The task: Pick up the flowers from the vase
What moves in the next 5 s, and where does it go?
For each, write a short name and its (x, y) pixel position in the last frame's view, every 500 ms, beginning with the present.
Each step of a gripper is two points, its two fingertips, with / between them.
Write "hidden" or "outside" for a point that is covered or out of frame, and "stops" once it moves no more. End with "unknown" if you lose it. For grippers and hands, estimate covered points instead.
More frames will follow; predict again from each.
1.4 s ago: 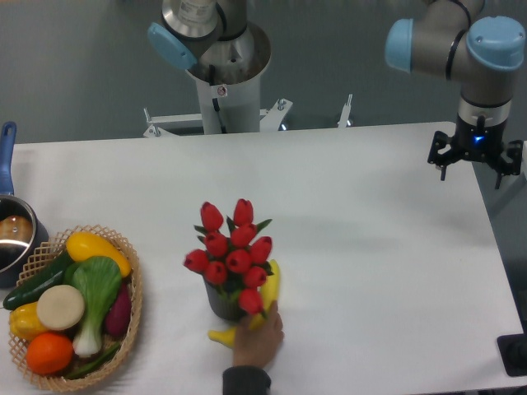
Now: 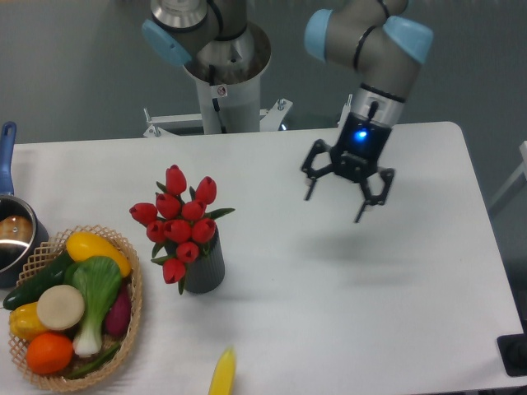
red tulip bouquet: (180, 225) (180, 225) (180, 225) (181, 227) (182, 238) (186, 227) (192, 205) (213, 191) (241, 182) (294, 193) (377, 211)
dark gray cylindrical vase: (199, 258) (199, 258) (199, 258) (200, 258) (201, 258) (199, 255) (196, 250) (194, 247) stops
gripper: (356, 217)/(310, 197) (281, 227)/(240, 198) (243, 228)/(205, 193) (211, 240)/(177, 201) (193, 234)/(193, 234) (192, 225)/(192, 225) (196, 191)/(196, 191) (223, 177)/(223, 177) (242, 170)/(242, 170) (303, 177)/(303, 177) (396, 199)/(396, 199)

